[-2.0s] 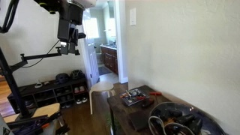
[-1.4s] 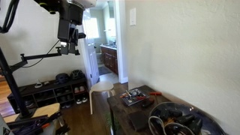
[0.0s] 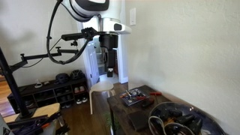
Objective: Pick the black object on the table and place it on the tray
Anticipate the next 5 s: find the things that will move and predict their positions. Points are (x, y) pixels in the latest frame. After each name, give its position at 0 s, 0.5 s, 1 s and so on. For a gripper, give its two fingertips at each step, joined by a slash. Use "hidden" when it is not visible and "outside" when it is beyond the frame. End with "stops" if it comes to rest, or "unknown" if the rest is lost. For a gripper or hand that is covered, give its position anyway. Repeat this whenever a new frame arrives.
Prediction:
gripper: (110, 77)/(107, 72) (111, 76)/(108, 72) (121, 82)/(116, 76) (134, 89)/(128, 83) (144, 88)/(136, 82) (145, 90)/(136, 84) (153, 98)/(143, 92) (159, 102)/(148, 96) (161, 100)/(150, 95) (162, 101)/(151, 96) (161, 102)/(151, 97)

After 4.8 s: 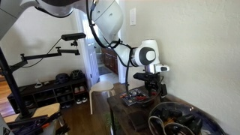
black tool with red patch: (148, 103) (148, 103) (148, 103) (148, 103) (148, 103) (148, 103) (149, 103) (155, 102) (164, 100) (170, 106) (173, 112)
gripper: (162, 101)/(151, 97) (161, 102)/(150, 98) (161, 103)/(150, 98) (160, 105)/(150, 100) (159, 106)/(148, 101) (154, 107)/(149, 103) (153, 107)/(149, 103) (157, 97)/(152, 94) (171, 98)/(165, 95) (179, 103)/(172, 100) (180, 110)/(173, 106)

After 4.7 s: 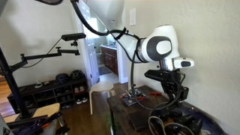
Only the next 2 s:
gripper: (180, 106)/(173, 103) (182, 113)/(175, 109) (185, 113)/(176, 109) (185, 107)/(171, 100) (172, 96)/(160, 89)

